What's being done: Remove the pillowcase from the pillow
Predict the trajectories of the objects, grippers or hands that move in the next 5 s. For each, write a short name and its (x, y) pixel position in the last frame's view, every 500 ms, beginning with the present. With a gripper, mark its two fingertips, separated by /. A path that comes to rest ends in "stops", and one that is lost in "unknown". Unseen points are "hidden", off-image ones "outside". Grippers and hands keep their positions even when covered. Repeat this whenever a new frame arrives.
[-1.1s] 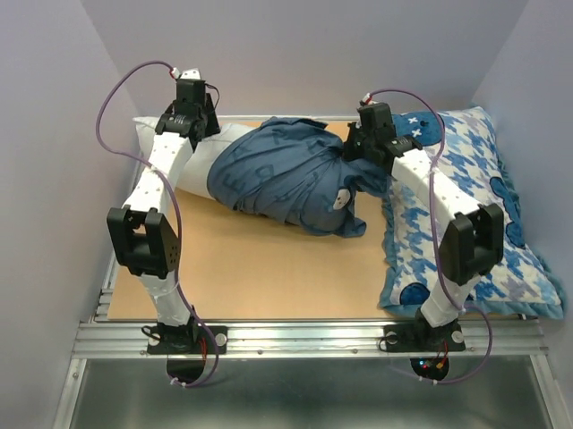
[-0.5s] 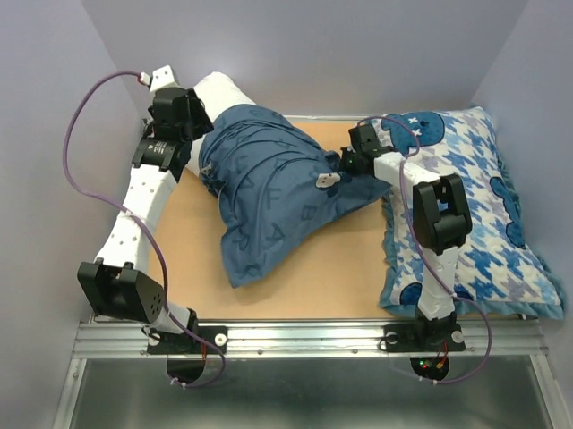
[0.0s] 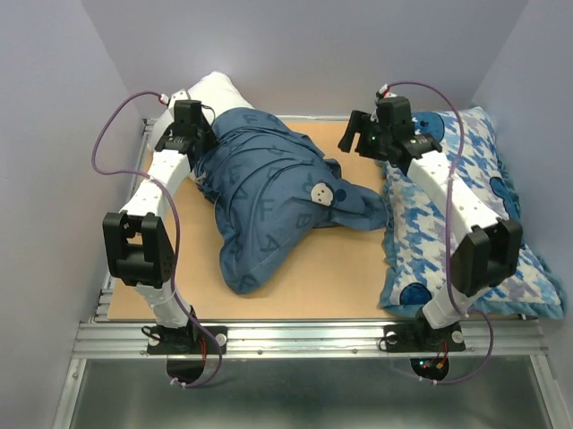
white pillow: (246, 152) (239, 148) (235, 154) (230, 169) (222, 195) (219, 218) (218, 212) (222, 203) (215, 199) (224, 197) (227, 194)
blue lettered pillowcase: (277, 191) (279, 197) (286, 198) (296, 197) (308, 194) (306, 183) (293, 189) (293, 191) (282, 183) (297, 181) (311, 175)
robot's left gripper: (202, 146)/(213, 140) (224, 149)/(224, 149) (239, 163)/(239, 163) (262, 180)/(262, 180) (281, 192)/(281, 192) (274, 191)/(283, 191) (207, 197)/(227, 182) (218, 192)/(218, 191) (184, 175)/(184, 175) (180, 174)/(180, 174) (168, 171)/(168, 171)
robot's right gripper: (337, 147)/(359, 152) (272, 186)/(296, 186) (268, 172)/(291, 177) (272, 169)/(286, 172) (266, 163)/(290, 168) (280, 167)/(280, 167) (289, 167)/(289, 167) (293, 169)/(293, 169) (336, 150)/(336, 150) (375, 146)/(375, 146) (402, 135)/(402, 135)

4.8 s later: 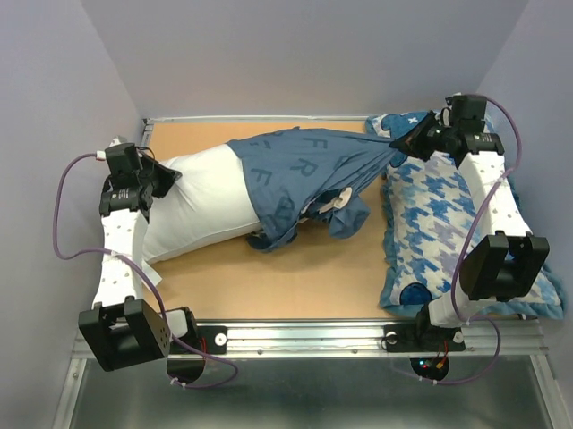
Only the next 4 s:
white pillow: (228, 196) (226, 190) (223, 185) (218, 177) (217, 180) (231, 182) (245, 187) stops
blue lettered pillowcase: (305, 178) (318, 171) (332, 163) (360, 158) (412, 184) (391, 187) (361, 203) (364, 212) (364, 210)
robot's left gripper: (175, 174)/(175, 174) (161, 171)/(161, 171) (162, 168)/(162, 168) (157, 157)/(157, 157) (164, 156)/(164, 156) (215, 159)/(215, 159) (219, 168)/(219, 168) (220, 170)/(240, 165) (200, 167)/(222, 162)
robot's right gripper: (395, 145)/(395, 145) (417, 126)/(417, 126) (426, 119)/(426, 119) (469, 97)/(469, 97) (501, 76)/(501, 76) (390, 84)/(390, 84) (342, 149)/(342, 149) (354, 170)/(382, 177) (362, 158)/(390, 165)

